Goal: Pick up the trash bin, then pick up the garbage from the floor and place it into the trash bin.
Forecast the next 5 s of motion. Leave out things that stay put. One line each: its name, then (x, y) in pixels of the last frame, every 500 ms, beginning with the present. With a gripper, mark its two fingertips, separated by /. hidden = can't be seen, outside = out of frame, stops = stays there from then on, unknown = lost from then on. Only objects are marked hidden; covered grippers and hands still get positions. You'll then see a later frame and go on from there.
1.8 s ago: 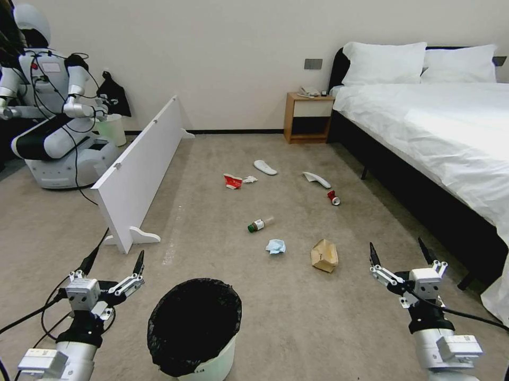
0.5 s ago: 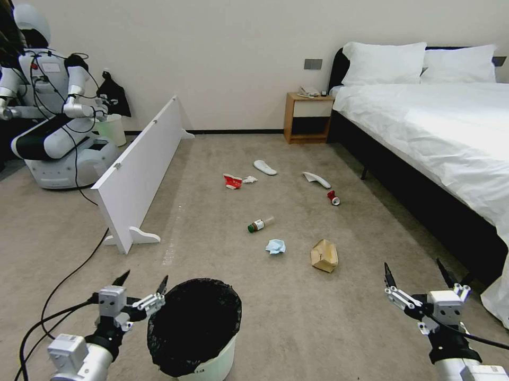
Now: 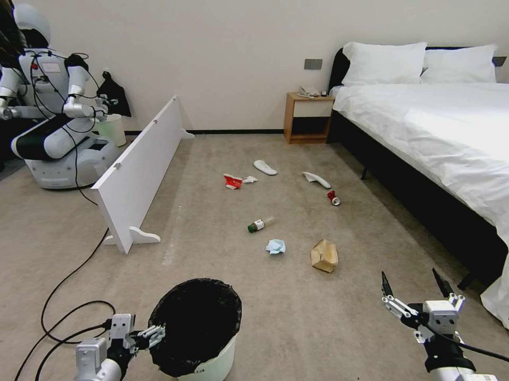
trash bin with black liner: (195, 332) (195, 332) (195, 332) (195, 332) (195, 333) (195, 335) (187, 325) (176, 312) stops
brown paper bag: (324, 256) (324, 256) (324, 256) (324, 256) (324, 256) (324, 256) (324, 256) (324, 256) (324, 257) (325, 261) (326, 266)
robot's left gripper: (131, 315)/(167, 315) (132, 333)/(167, 329) (144, 329)/(176, 324) (143, 328)/(159, 325) (158, 331)/(160, 330) (159, 324)/(161, 324) (146, 302)/(148, 302) (133, 294)/(135, 294) stops
robot's right gripper: (436, 274)/(385, 276) (430, 275)/(380, 277) (429, 275)/(379, 278) (425, 276)/(376, 278) (429, 275)/(379, 277) (429, 274)/(379, 276) (433, 278)/(382, 280) (432, 292)/(382, 294) (424, 296)/(376, 297) stops

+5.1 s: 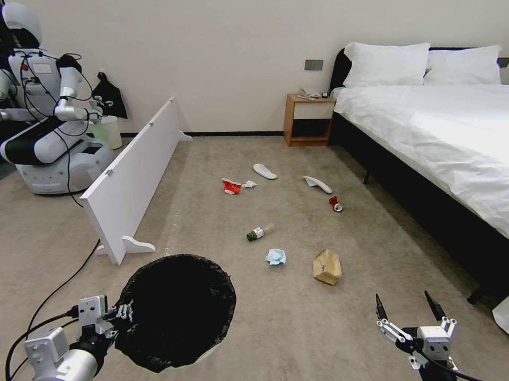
brown paper bag: (327, 268) (330, 277) (335, 290) (339, 303) (346, 321) (351, 340) (353, 345) stops
light blue crumpled tissue: (276, 257) (277, 266) (278, 277) (280, 289) (282, 305) (283, 321) (284, 326) stops
robot's right gripper: (427, 297)/(378, 299) (426, 296)/(377, 298) (429, 295)/(380, 297) (431, 296)/(381, 297) (431, 295)/(382, 297) (430, 295)/(381, 297) (417, 313)/(373, 312) (393, 352)/(355, 350) (384, 348)/(348, 345) (368, 344)/(336, 341) (371, 350)/(339, 345)

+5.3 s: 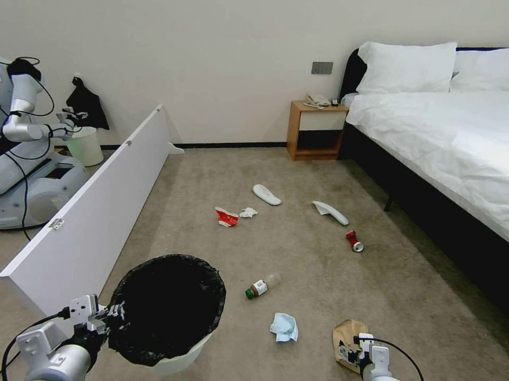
trash bin with black liner: (167, 314) (168, 314) (175, 317) (183, 319) (191, 322) (199, 327) (200, 328) (198, 325) (198, 323) (200, 324) (195, 323)
brown paper bag: (353, 346) (354, 347) (358, 319) (362, 291) (355, 259) (303, 215) (249, 225) (203, 266) (201, 296) (204, 338) (198, 345)
robot's left gripper: (123, 300)/(124, 299) (123, 300)/(125, 299) (125, 300)/(127, 299) (131, 301)/(132, 300) (149, 303)/(151, 302) (158, 308)/(160, 308) (158, 308)/(159, 307) (155, 304)/(157, 304) stops
robot's right gripper: (370, 348)/(341, 344) (367, 348)/(356, 347) (368, 350)/(368, 350) (374, 337)/(374, 337) (378, 270)/(378, 270) (327, 218)/(327, 218) (260, 225)/(260, 225) (227, 265)/(227, 265) (222, 285)/(222, 286) (218, 282)/(209, 296) (229, 263)/(210, 294)

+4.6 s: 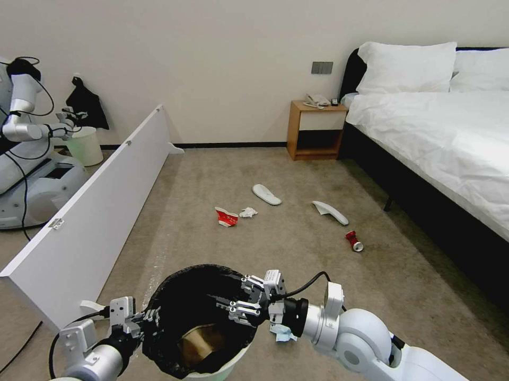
trash bin with black liner: (200, 325) (194, 323) (185, 318) (173, 314) (161, 312) (161, 311) (165, 310) stops
brown paper bag: (203, 345) (196, 345) (187, 339) (176, 333) (165, 332) (166, 330) (169, 330) (170, 330) stops
robot's left gripper: (159, 305)/(161, 304) (153, 304)/(155, 303) (143, 299)/(144, 298) (131, 297)/(133, 296) (113, 298)/(115, 298) (117, 296)/(119, 295) (120, 296)/(122, 295) (122, 296)/(124, 295) stops
robot's right gripper: (219, 279)/(208, 297) (239, 249)/(218, 280) (319, 232)/(292, 249) (371, 277)/(336, 281) (368, 307)/(332, 313) (347, 320)/(315, 327) (329, 325)/(299, 331) (321, 334)/(294, 335) (312, 325)/(286, 325) (310, 328)/(284, 329) (305, 329)/(288, 329)

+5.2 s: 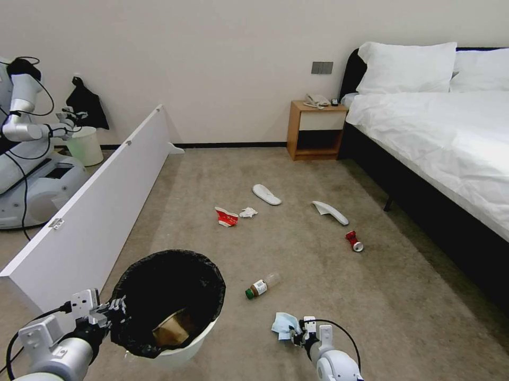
trash bin with black liner: (168, 308) (168, 308) (173, 311) (181, 317) (184, 321) (188, 322) (188, 321) (188, 321) (189, 322) (189, 323) (183, 320)
brown paper bag: (173, 329) (174, 329) (178, 332) (185, 338) (187, 342) (190, 344) (190, 344) (191, 344) (191, 345) (191, 345) (186, 342)
light blue crumpled tissue: (285, 326) (287, 328) (286, 309) (279, 267) (250, 258) (204, 271) (181, 290) (193, 288) (202, 309) (209, 330) (207, 320)
robot's left gripper: (124, 294)/(126, 293) (124, 294)/(126, 293) (128, 296)/(130, 295) (139, 299)/(140, 299) (142, 301)/(144, 301) stops
robot's right gripper: (302, 329)/(290, 329) (296, 330)/(296, 330) (302, 314)/(301, 314) (294, 268)/(294, 268) (270, 246)/(269, 246) (224, 260)/(224, 260) (200, 276)/(200, 277) (209, 280)/(209, 280) (212, 269)/(203, 284) (217, 259)/(198, 293) (237, 243)/(214, 271)

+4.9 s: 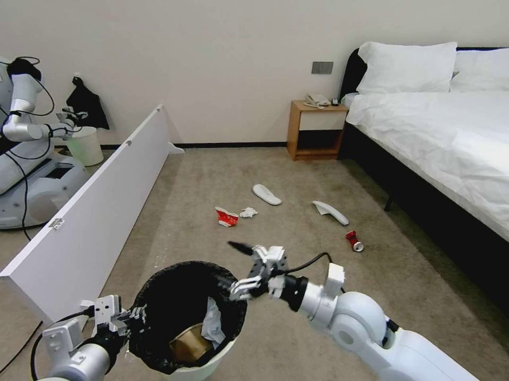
trash bin with black liner: (188, 321) (169, 317) (151, 318) (151, 318) (153, 319) (157, 319) (160, 316) stops
brown paper bag: (191, 344) (172, 337) (156, 337) (156, 337) (158, 337) (162, 338) (166, 335) (168, 336) stops
light blue crumpled tissue: (212, 322) (193, 315) (177, 315) (177, 315) (179, 315) (184, 316) (187, 314) (188, 313) stops
robot's left gripper: (147, 303)/(148, 302) (125, 302)/(127, 301) (104, 307)/(106, 307) (100, 306)/(101, 305) (107, 308)/(109, 307) (112, 307)/(114, 306) (115, 303)/(117, 302) (116, 304)/(118, 304) stops
robot's right gripper: (224, 250)/(203, 282) (317, 247)/(289, 258) (376, 295)/(340, 300) (380, 326)/(343, 332) (393, 316)/(355, 323) (393, 312)/(355, 318) (395, 313)/(357, 318) (395, 312)/(357, 317) (392, 311)/(354, 317) stops

